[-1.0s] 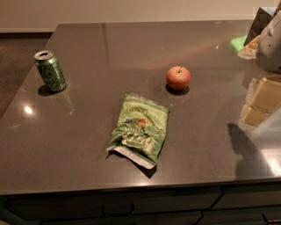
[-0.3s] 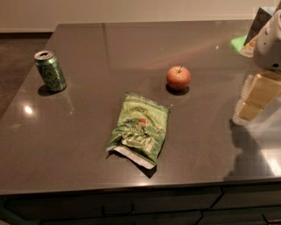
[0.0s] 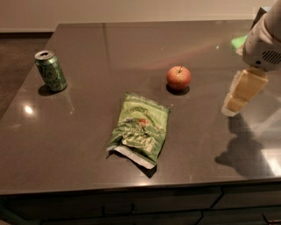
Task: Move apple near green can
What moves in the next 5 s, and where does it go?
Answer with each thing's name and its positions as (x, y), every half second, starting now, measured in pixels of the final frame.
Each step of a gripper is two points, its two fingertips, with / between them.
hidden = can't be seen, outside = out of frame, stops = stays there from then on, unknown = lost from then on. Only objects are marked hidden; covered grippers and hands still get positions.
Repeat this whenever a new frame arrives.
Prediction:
red apple: (178, 78) (178, 78) (178, 78) (178, 78) (178, 78) (178, 78) (178, 78) (177, 77) (176, 73) (166, 67) (152, 62)
robot gripper: (227, 112)/(238, 52) (215, 104)/(233, 53) (204, 99)/(224, 55) (193, 96)/(212, 57) (184, 94)/(203, 59) (177, 93)/(196, 61) (172, 92)/(191, 62) (171, 89)/(180, 72) (171, 84)/(176, 72) (161, 78)/(167, 66) (148, 73)/(153, 60)

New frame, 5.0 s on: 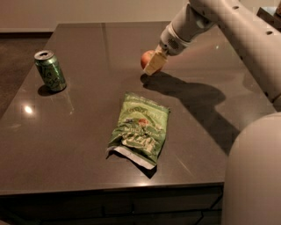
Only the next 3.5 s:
red apple: (152, 62) (133, 63) (112, 69) (97, 73) (90, 76) (88, 77) (86, 78) (86, 79)
robot gripper: (148, 73)/(153, 60) (130, 74)/(135, 62) (109, 80)/(114, 67) (95, 85)/(100, 71) (88, 87)/(93, 73) (85, 89)/(91, 75) (84, 94)/(92, 70) (83, 98)/(92, 64)

